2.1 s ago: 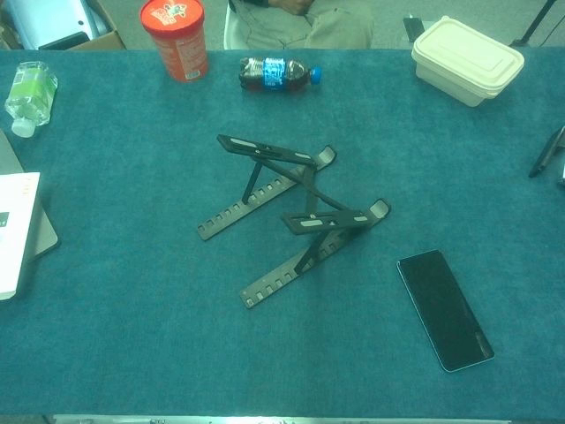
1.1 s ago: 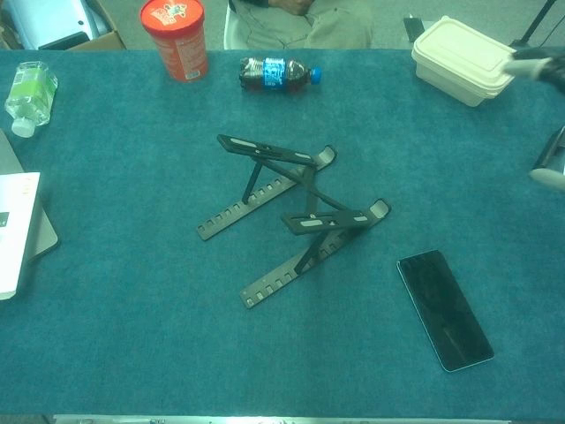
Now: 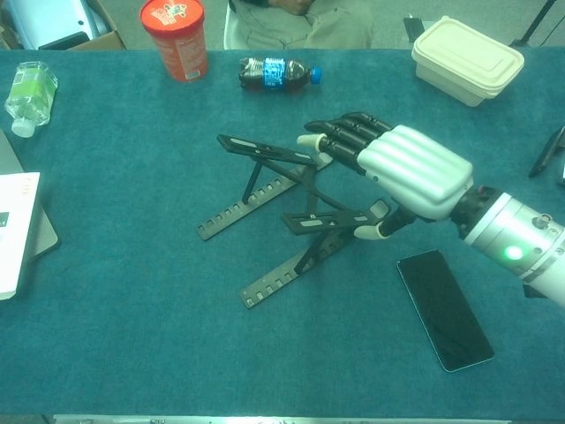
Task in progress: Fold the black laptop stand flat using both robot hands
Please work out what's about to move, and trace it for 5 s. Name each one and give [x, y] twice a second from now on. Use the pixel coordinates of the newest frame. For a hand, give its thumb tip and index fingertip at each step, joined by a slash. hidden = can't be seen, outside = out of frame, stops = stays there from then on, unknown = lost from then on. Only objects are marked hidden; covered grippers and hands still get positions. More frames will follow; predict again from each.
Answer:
black laptop stand: [292, 208] [290, 206] [279, 192] [271, 174] [275, 172] [275, 170] [279, 161] [287, 148] [294, 140] [299, 135] [299, 135]
left robot hand: outside outside outside outside outside outside outside [37, 179]/[74, 134] [86, 184]/[127, 139] [82, 189]/[121, 145] [80, 189]/[119, 145]
right robot hand: [356, 232]/[298, 140] [343, 234]/[285, 151] [328, 210]/[272, 128] [325, 180]/[271, 99] [322, 191]/[262, 108] [297, 179]/[239, 105] [291, 132]/[237, 67] [320, 98]/[269, 26] [355, 77]/[311, 2] [383, 75]/[342, 0] [377, 78]/[338, 1]

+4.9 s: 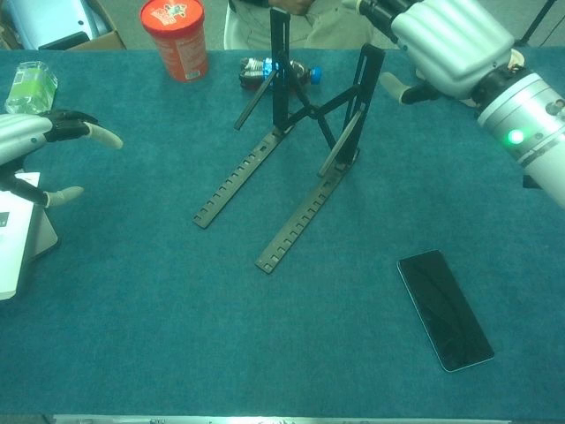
left robot hand: [82, 190]/[121, 146] [71, 186]/[110, 140] [57, 186]/[97, 139] [51, 187]/[91, 140] [51, 190]/[92, 144] [51, 191]/[91, 145] [46, 190]/[86, 143] [41, 191]/[82, 144] stops
right robot hand: [381, 76]/[342, 1] [362, 87]/[325, 0] [329, 122]/[285, 41] [317, 153]/[274, 85] [325, 179]/[290, 122] [333, 185]/[300, 132] [278, 182]/[238, 123] [252, 156]/[219, 96] [258, 144]/[231, 88] [255, 150]/[220, 89] [273, 119]/[229, 42]
human hand: [281, 2]/[269, 4] [281, 2]/[269, 4] [281, 2]/[269, 4] [281, 2]/[269, 4] [281, 2]/[269, 4] [281, 2]/[269, 4] [302, 2]/[305, 8] [261, 10]/[264, 21] [247, 16]/[249, 29] [248, 18]/[249, 32] [246, 20]/[249, 35]

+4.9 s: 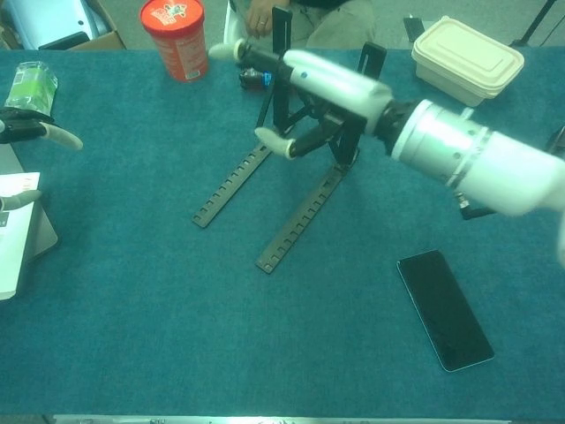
black laptop stand: [302, 133] [302, 133] [302, 133] [300, 135] [284, 157] [276, 160] stops
left robot hand: [41, 193]/[81, 147] [42, 196]/[82, 150] [31, 180]/[67, 133] [14, 177]/[49, 129] [2, 172]/[42, 123] [0, 169]/[35, 119] [0, 166]/[37, 115] [0, 164]/[39, 111] [0, 164]/[39, 112] [0, 165]/[41, 113] [6, 166]/[46, 115]
right robot hand: [257, 132]/[210, 53] [335, 68]/[305, 0] [393, 72]/[363, 0] [369, 106]/[340, 32] [319, 163]/[275, 92] [309, 192]/[256, 120] [326, 190]/[267, 111] [343, 229]/[281, 163] [345, 229]/[296, 177] [346, 210]/[304, 160] [357, 204]/[316, 149]
human hand: [246, 19]/[249, 34] [246, 21]/[248, 36] [246, 22]/[248, 37] [250, 30]/[252, 43] [254, 34]/[255, 46] [257, 39]/[257, 49] [256, 40]/[257, 49] [256, 40]/[258, 49] [253, 37]/[255, 48] [254, 22]/[252, 40] [264, 27]/[263, 46]

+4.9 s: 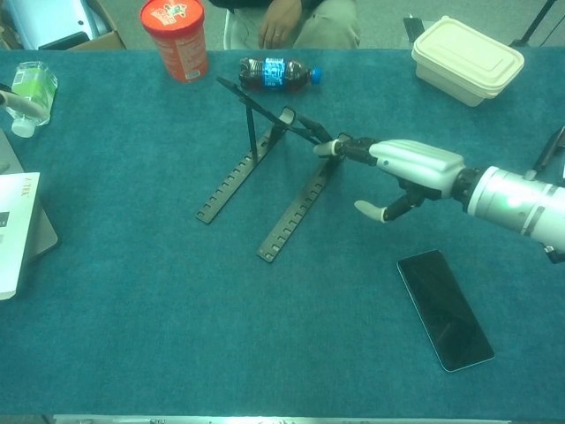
black laptop stand: [276, 159] [276, 159] [276, 159] [281, 151] [292, 133] [296, 128] [296, 128] [296, 128] [296, 128] stops
left robot hand: [4, 166]/[46, 115] [10, 167]/[48, 116] [4, 165]/[44, 113] [1, 164]/[36, 114] [2, 165]/[43, 116] [4, 166]/[47, 117] [2, 163]/[35, 112] [0, 160]/[20, 107] [0, 159]/[13, 107] [0, 159]/[19, 110] [0, 160]/[14, 110]
right robot hand: [356, 204]/[315, 150] [364, 203]/[322, 147] [329, 230]/[283, 177] [318, 207]/[278, 155] [342, 173]/[307, 117] [347, 174]/[311, 116] [308, 182]/[271, 126] [266, 179]/[233, 126] [251, 161]/[225, 111] [266, 145]/[243, 95] [253, 154]/[229, 105]
human hand: [262, 28]/[261, 47] [270, 22]/[269, 43] [278, 20]/[278, 42] [280, 22]/[281, 44] [281, 23]/[284, 45] stops

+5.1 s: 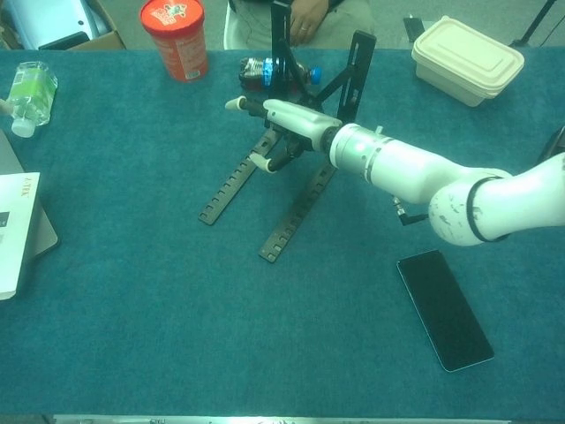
black laptop stand: [299, 125] [300, 124] [299, 125] [299, 125] [299, 125] [299, 125] [299, 125] [299, 125] [287, 142] [277, 175] [275, 182]
left robot hand: [0, 160]/[12, 110] [0, 160]/[3, 109] [0, 160]/[2, 109] [0, 160]/[7, 110] [0, 159]/[16, 109] [0, 148]/[9, 92] [0, 152]/[19, 99] [0, 154]/[14, 101] [0, 154]/[5, 102] outside [11, 159]/[49, 103]
right robot hand: [251, 156]/[226, 107] [250, 144]/[230, 95] [245, 159]/[217, 107] [268, 136]/[226, 67] [335, 87]/[296, 0] [433, 54]/[415, 0] [438, 58]/[415, 0] [394, 82]/[368, 13] [348, 144]/[310, 71] [336, 171]/[287, 98] [355, 170]/[305, 97]

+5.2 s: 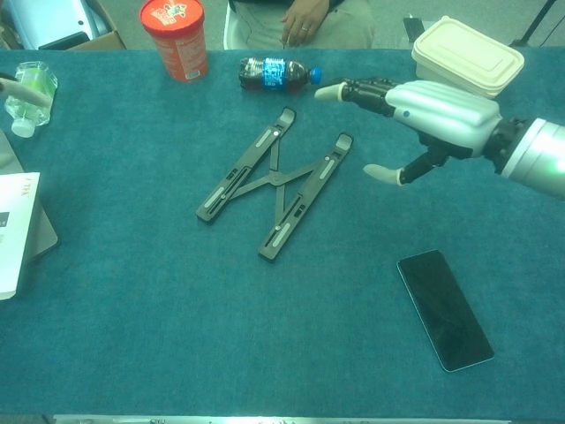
black laptop stand: [275, 182] [275, 182] [275, 182] [275, 182] [266, 180] [252, 179] stops
left robot hand: [11, 159]/[49, 103] [108, 172]/[146, 130] [82, 149]/[115, 104] [27, 143]/[59, 90] [2, 143]/[26, 88] [5, 142]/[18, 89] [32, 141]/[68, 102] [69, 167]/[118, 141] [105, 187]/[122, 166] [108, 177]/[142, 121] [128, 197]/[149, 163]
right robot hand: [365, 169]/[316, 95] [387, 177]/[336, 102] [385, 183]/[333, 121] [357, 188]/[305, 137] [326, 186]/[275, 139] [304, 181]/[254, 135] [323, 172]/[267, 116] [365, 159]/[311, 94] [356, 171]/[302, 111] [349, 174]/[294, 110] [356, 152]/[303, 78]
human hand: [282, 21]/[284, 43] [282, 22]/[284, 44] [277, 28]/[282, 47] [281, 23]/[284, 42] [336, 15]/[345, 21] [391, 32]/[412, 37] [393, 34]/[415, 36] [395, 31]/[418, 32] [398, 18]/[418, 23] [400, 14]/[419, 19] [400, 11]/[420, 14]

